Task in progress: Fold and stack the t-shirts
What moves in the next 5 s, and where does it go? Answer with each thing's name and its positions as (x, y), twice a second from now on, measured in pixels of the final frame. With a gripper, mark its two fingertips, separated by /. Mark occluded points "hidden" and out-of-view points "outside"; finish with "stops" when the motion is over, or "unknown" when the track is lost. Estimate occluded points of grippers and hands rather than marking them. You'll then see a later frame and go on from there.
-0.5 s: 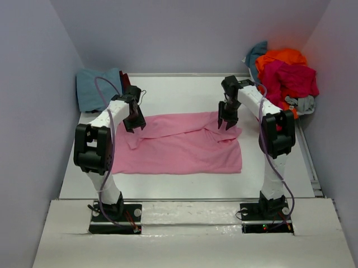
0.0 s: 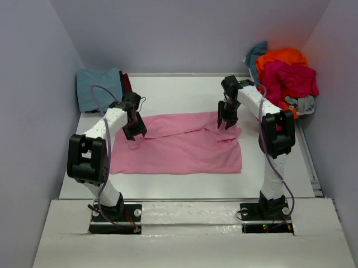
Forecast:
robot's left gripper: (135, 139)/(143, 136) (134, 143)/(141, 138) (132, 139)/(139, 134) (127, 142)/(134, 136) (130, 147)/(137, 141) (127, 148)/(133, 142) (128, 150)/(134, 144) (129, 148)/(134, 142) (132, 144)/(135, 141) (132, 146)/(132, 146) (126, 144)/(126, 144)
robot's right gripper: (218, 128)/(225, 129) (219, 132)/(225, 133) (220, 131)/(226, 133) (220, 133)/(227, 135) stops

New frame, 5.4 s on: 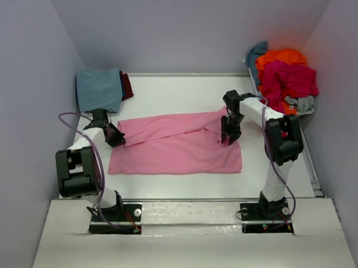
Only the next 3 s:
robot's left gripper: (124, 141)/(124, 141) (122, 139)/(122, 139) (120, 138)/(120, 138) (116, 139)/(116, 139) (111, 137)/(111, 137) (113, 141)/(113, 141) (116, 146)/(116, 146)
robot's right gripper: (222, 143)/(228, 144) (224, 149)/(229, 149) (225, 153)/(229, 154) (225, 153)/(230, 153) stops

